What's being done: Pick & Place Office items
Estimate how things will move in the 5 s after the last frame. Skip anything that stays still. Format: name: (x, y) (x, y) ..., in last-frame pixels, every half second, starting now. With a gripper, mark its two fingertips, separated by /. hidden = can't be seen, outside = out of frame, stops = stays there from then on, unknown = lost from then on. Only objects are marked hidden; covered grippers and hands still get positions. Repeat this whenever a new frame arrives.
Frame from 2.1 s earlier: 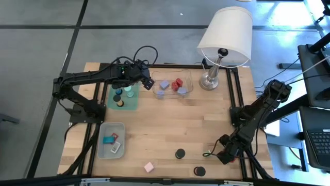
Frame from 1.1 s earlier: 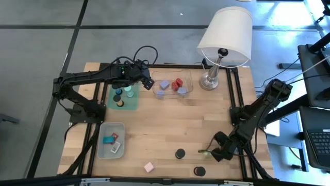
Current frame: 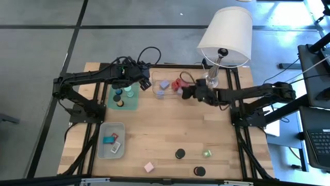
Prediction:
robot's left gripper: (140, 66)/(147, 74) (137, 61)/(144, 69) (136, 60)/(143, 68) (137, 61)/(143, 68) (137, 61)/(143, 68) (137, 62)/(144, 70) (147, 80)/(152, 88) (162, 115)/(161, 126) (154, 150)/(156, 159) (147, 160)/(151, 169) (151, 160)/(153, 170)
robot's right gripper: (182, 87)/(187, 86) (179, 83)/(185, 81) (179, 86)/(184, 83) (181, 88)/(186, 86) (180, 88)/(187, 85) (179, 90)/(186, 85) (189, 102)/(195, 95) (203, 113)/(207, 105) (204, 118)/(207, 109) (200, 114)/(202, 105) (199, 113)/(201, 104)

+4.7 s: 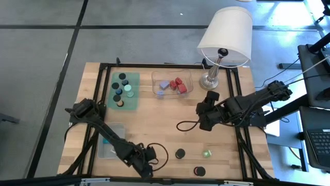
robot's left gripper: (148, 160)/(151, 169) (148, 161)/(151, 171) (149, 160)/(152, 169) (148, 162)/(151, 171) (155, 156)/(157, 163) (154, 108)/(158, 114) (156, 83)/(159, 89) (167, 80)/(169, 85) (160, 82)/(163, 87) (161, 82)/(164, 87) (168, 80)/(172, 86)
robot's right gripper: (199, 113)/(201, 104) (199, 113)/(201, 104) (199, 113)/(201, 104) (199, 113)/(201, 104) (199, 113)/(201, 104) (198, 113)/(200, 104) (197, 110)/(200, 101) (196, 104)/(201, 96) (195, 100)/(200, 92) stops

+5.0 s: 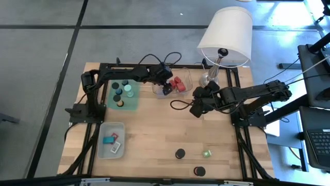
robot's left gripper: (168, 80)/(172, 86) (169, 98)/(171, 105) (166, 112)/(166, 120) (171, 133)/(171, 143) (157, 131)/(159, 141) (146, 131)/(148, 141) (144, 132)/(147, 142) (144, 131)/(148, 140) (145, 127)/(150, 136) (146, 125)/(150, 134) (147, 124)/(151, 133)
robot's right gripper: (193, 100)/(198, 92) (193, 102)/(198, 95) (192, 112)/(194, 103) (197, 122)/(197, 112) (188, 140)/(186, 131) (175, 156)/(173, 146) (176, 162)/(174, 153) (183, 167)/(178, 155) (185, 160)/(180, 149) (183, 158)/(179, 148) (182, 157)/(177, 147)

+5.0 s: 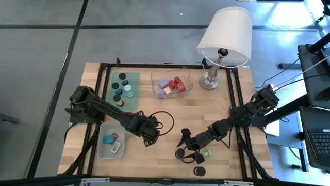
clear bottle with black cap: (180, 153) (180, 153) (181, 141) (184, 115) (189, 92) (194, 77) (199, 64) (198, 62) stops
robot's left gripper: (147, 124)/(151, 133) (147, 124)/(151, 133) (149, 120)/(153, 129) (156, 97)/(160, 104) (176, 91)/(179, 101) (184, 81)/(189, 98) (190, 70)/(194, 83) (190, 61)/(194, 74) (186, 56)/(191, 67) (187, 59)/(191, 69) (187, 60)/(191, 70)
robot's right gripper: (182, 157)/(177, 147) (179, 158)/(176, 149) (178, 150)/(176, 144) (184, 108)/(185, 103) (195, 88)/(196, 82) (209, 70)/(208, 63) (210, 60)/(208, 52) (209, 58)/(207, 51) (211, 56)/(209, 49) stops

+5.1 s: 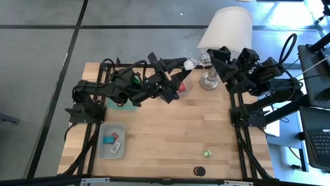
clear bottle with black cap: (199, 61) (198, 59) (190, 64) (172, 79) (155, 91) hidden (131, 81) stops
robot's left gripper: (187, 60)/(191, 70) (187, 60)/(191, 70) (175, 49)/(181, 59) (164, 71)/(168, 79) (146, 89)/(149, 96) (133, 78)/(136, 84) (128, 76)/(131, 81) (128, 76)/(131, 81) (129, 77)/(132, 83) (128, 76)/(132, 83) (130, 71)/(134, 78)
robot's right gripper: (212, 57)/(208, 50) (213, 62)/(209, 52) (217, 53)/(218, 42) (212, 55)/(220, 46) (208, 60)/(217, 50) (208, 58)/(217, 49) (206, 55)/(216, 47) (199, 57)/(210, 48) stops

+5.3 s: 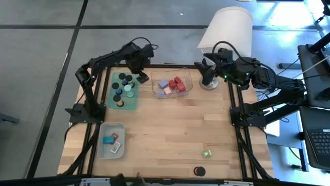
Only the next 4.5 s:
green cube: (207, 153) (207, 153) (207, 153) (207, 153) (207, 153) hidden hidden hidden (182, 84) hidden
robot's left gripper: (135, 74)/(140, 81) (147, 90)/(151, 97) (157, 105)/(163, 111) (159, 113)/(165, 119) (159, 112)/(165, 119) (160, 111)/(165, 118) (157, 105)/(163, 112) (151, 87)/(157, 94) (141, 68)/(148, 75) (135, 60)/(142, 67)
robot's right gripper: (195, 62)/(204, 54) (207, 105)/(210, 94) (220, 123)/(216, 110) (215, 145)/(209, 135) (209, 157)/(202, 148) (206, 155)/(201, 147) (206, 151)/(204, 147) (197, 115)/(198, 111) (179, 85)/(182, 82) (173, 83)/(176, 82)

